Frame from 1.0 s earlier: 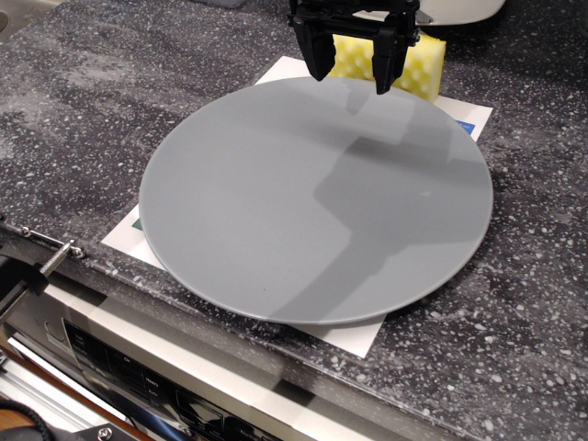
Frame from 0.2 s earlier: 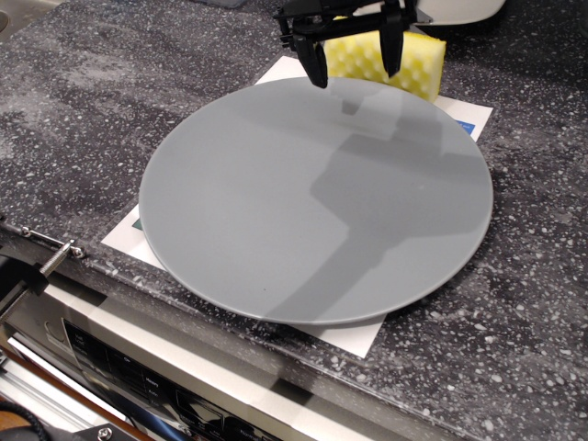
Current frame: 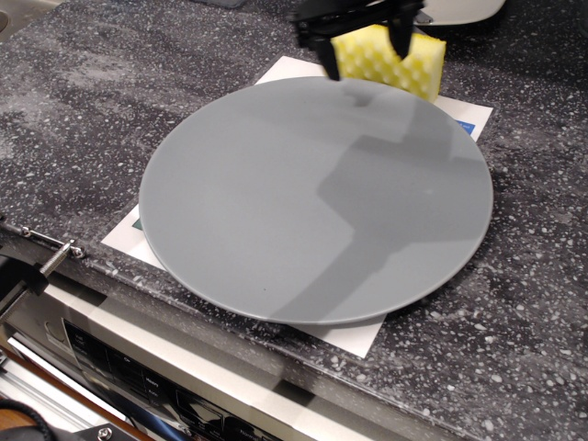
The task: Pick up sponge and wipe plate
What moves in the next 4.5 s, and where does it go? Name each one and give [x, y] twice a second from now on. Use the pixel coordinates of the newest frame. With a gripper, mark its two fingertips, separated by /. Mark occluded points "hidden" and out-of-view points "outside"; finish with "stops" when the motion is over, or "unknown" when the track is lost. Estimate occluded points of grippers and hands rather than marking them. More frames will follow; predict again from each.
yellow sponge: [383, 61] [383, 61] [383, 61] [383, 61] [383, 61] [391, 54] [391, 19] [344, 61] [334, 84] [311, 108]
black robot gripper: [335, 80]/[402, 59] [365, 59]/[421, 34] [394, 38]/[439, 8] [381, 59]/[424, 33] [379, 63]/[419, 40] [400, 54]/[416, 43] [400, 3]/[413, 0] [349, 44]/[367, 37] [349, 82]/[368, 74] [309, 105]/[329, 97]

